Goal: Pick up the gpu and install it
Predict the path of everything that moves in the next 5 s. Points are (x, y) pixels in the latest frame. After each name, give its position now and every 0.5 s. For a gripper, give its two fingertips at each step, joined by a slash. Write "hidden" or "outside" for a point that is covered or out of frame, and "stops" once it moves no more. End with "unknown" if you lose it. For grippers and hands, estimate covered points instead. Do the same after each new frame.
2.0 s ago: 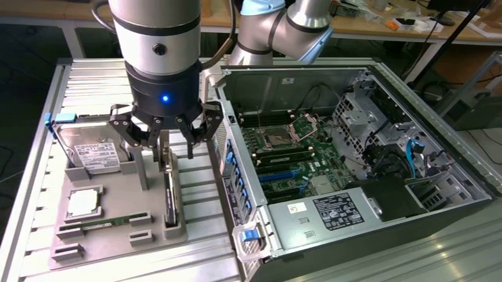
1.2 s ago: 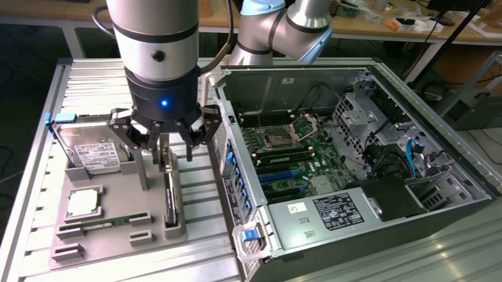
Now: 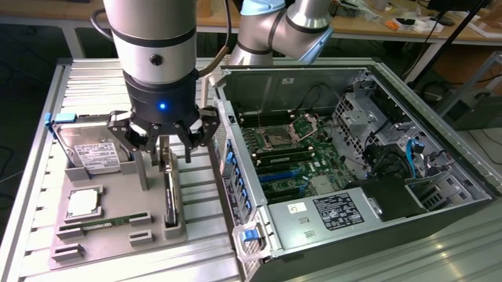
gripper: (185, 157)/(156, 160) (185, 161)/(156, 163) (185, 161)/(156, 164) (185, 163)/(156, 166) (184, 165)/(156, 167) stops

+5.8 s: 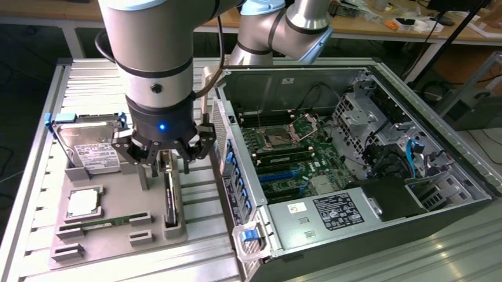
gripper: (184, 169)/(156, 171) (184, 169)/(156, 172) (184, 170)/(156, 172) (184, 170)/(156, 173) (184, 170)/(156, 173) (184, 171)/(156, 173) (183, 172)/(156, 174) (181, 173)/(154, 176) (181, 175)/(153, 178) (180, 177)/(154, 180) (180, 179)/(153, 182)

